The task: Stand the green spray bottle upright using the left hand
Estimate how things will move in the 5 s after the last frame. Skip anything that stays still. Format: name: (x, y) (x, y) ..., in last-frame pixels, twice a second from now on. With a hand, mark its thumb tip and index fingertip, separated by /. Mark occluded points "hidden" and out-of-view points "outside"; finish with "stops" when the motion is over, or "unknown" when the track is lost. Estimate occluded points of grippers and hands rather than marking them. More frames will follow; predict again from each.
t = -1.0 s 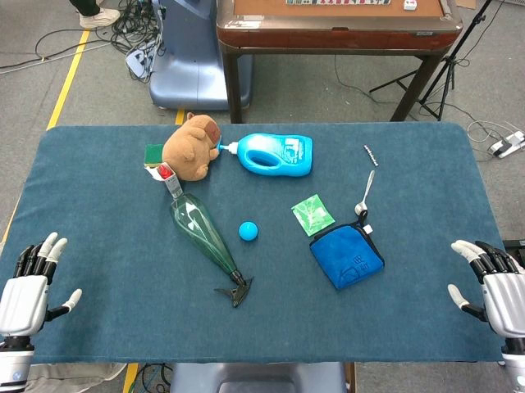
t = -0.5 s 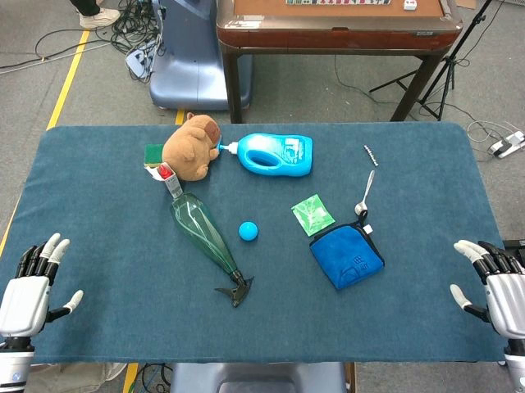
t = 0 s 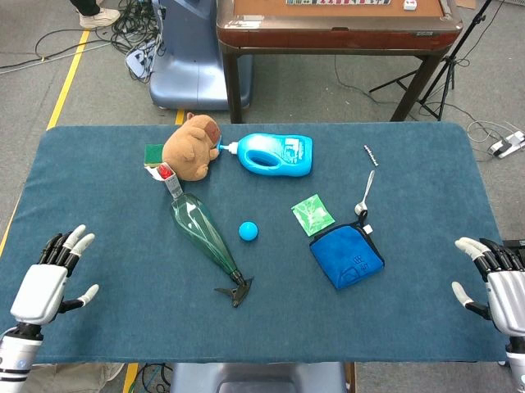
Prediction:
green spray bottle: (207, 240) (207, 240) (207, 240) (207, 240) (207, 240) (205, 242) (190, 253) (186, 254) stops
left robot hand: (97, 286)/(93, 235) (148, 274)/(160, 231) (193, 264)/(210, 234) (211, 248)/(227, 225) (214, 236)/(225, 216) (202, 228)/(206, 212) (172, 236)/(172, 222) (179, 257)/(183, 230) (190, 271)/(207, 241) (199, 276)/(217, 246) (200, 269)/(214, 246)

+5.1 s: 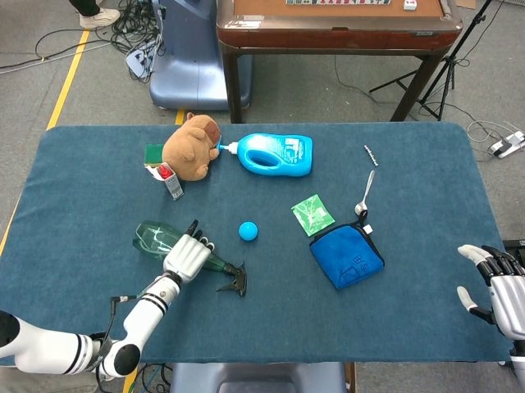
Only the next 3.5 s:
green spray bottle: (182, 251) (185, 241) (189, 221) (176, 211) (168, 218) stops
left robot hand: (199, 267)/(212, 246) (198, 255)/(208, 226) (195, 233)/(198, 201) (180, 214)/(166, 185) (173, 226)/(170, 197) (172, 231)/(160, 186) (171, 237)/(157, 188) (135, 248)/(121, 200)

